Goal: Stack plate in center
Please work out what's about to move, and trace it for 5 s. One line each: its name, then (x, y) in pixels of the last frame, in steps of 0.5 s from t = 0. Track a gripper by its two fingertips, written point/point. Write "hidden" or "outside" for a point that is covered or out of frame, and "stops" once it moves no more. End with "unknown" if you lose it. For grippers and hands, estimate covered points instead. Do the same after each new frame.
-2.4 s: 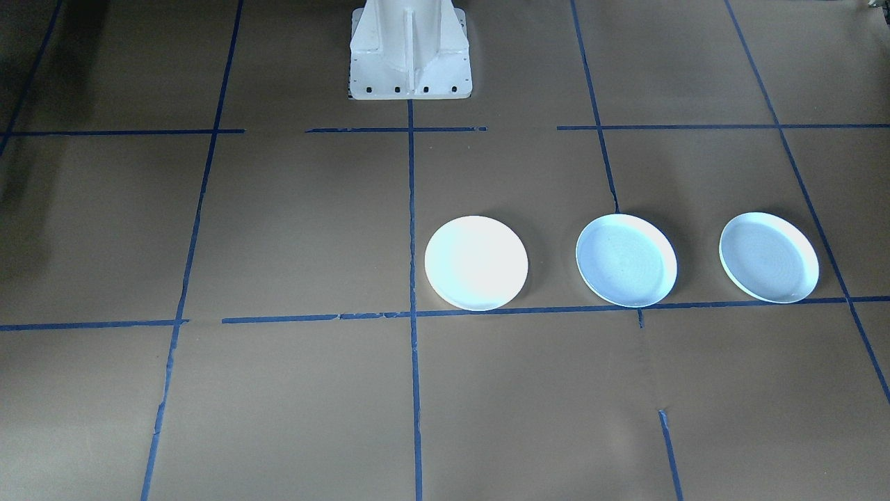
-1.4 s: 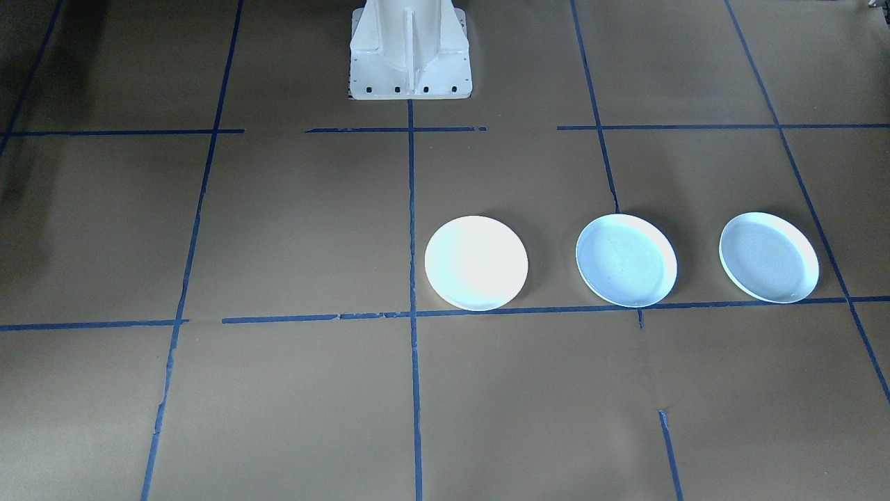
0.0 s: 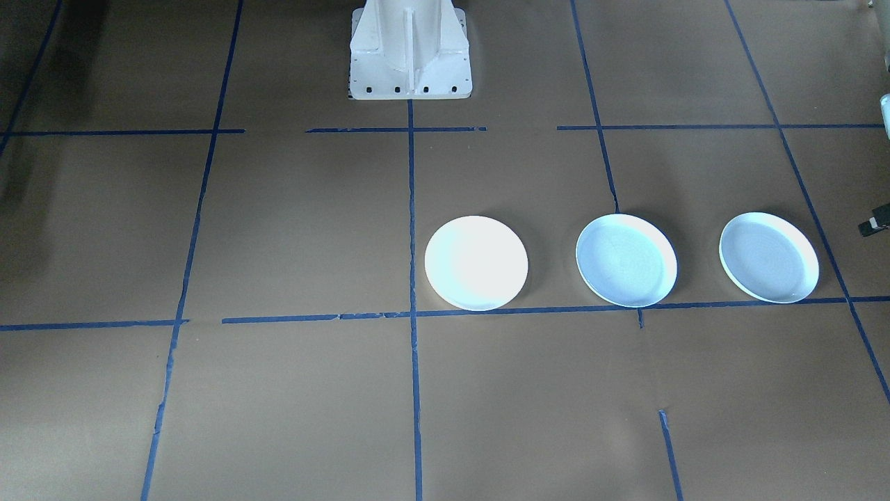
pale lavender-blue plate: (769, 257) (769, 257) (769, 257) (769, 257) (769, 257) (769, 259) (770, 262) (770, 266) (756, 259) (734, 246) (669, 237)
black gripper: (859, 228)/(868, 231) (847, 240)/(855, 243) (834, 251)/(842, 255) (824, 258)/(831, 262) (815, 261)/(822, 264) (810, 263)/(817, 266) (812, 264)/(818, 266) (814, 264)/(819, 266) (802, 258)/(806, 260) (780, 249)/(784, 250) (714, 241)/(718, 243)

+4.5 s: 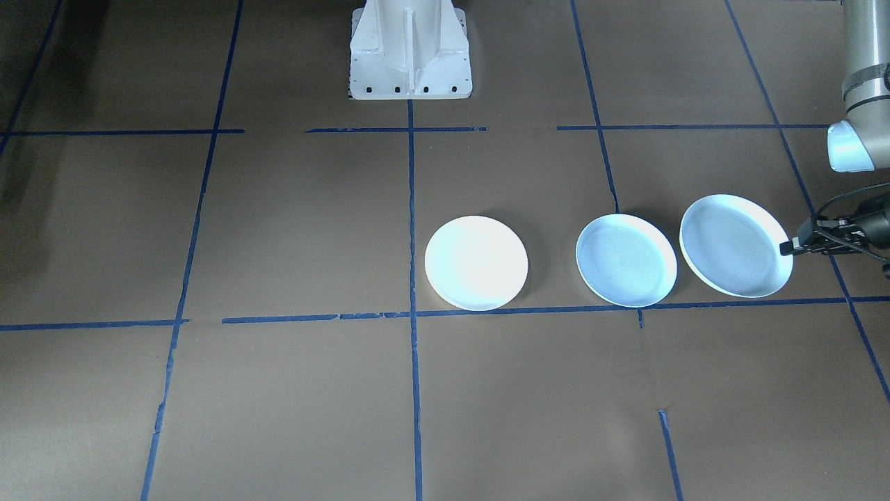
pale lavender-blue plate: (736, 246) (670, 237) (653, 243) (640, 251) (633, 256) stops
black gripper: (782, 249)/(786, 250) (715, 241)/(719, 243) (697, 246)/(701, 247) (684, 252)/(688, 253) (683, 255)/(689, 258) (666, 257)/(672, 261) (620, 256)/(625, 263) (574, 255)/(578, 265) (536, 252)/(541, 263) (514, 247)/(521, 257) (504, 245)/(511, 253)

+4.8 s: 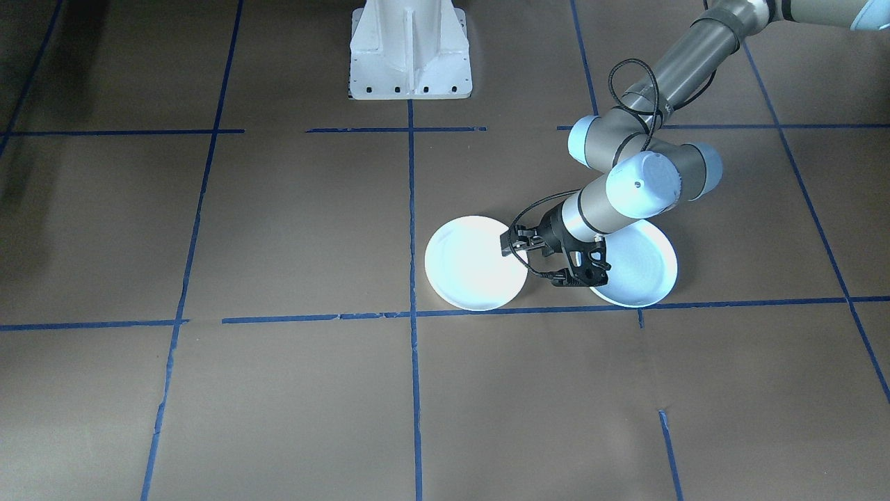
white plate: (476, 263) (473, 262) (477, 263) (540, 277) (585, 266) (631, 255) stops
black gripper: (502, 244)/(510, 253) (506, 246)/(513, 252) (517, 249)/(521, 252) (586, 263)/(590, 264) (630, 254)/(634, 255) (674, 245)/(678, 246) (678, 245)/(682, 246) (673, 246)/(677, 247) (673, 246)/(678, 248) (691, 246)/(695, 249) (719, 247)/(725, 250)

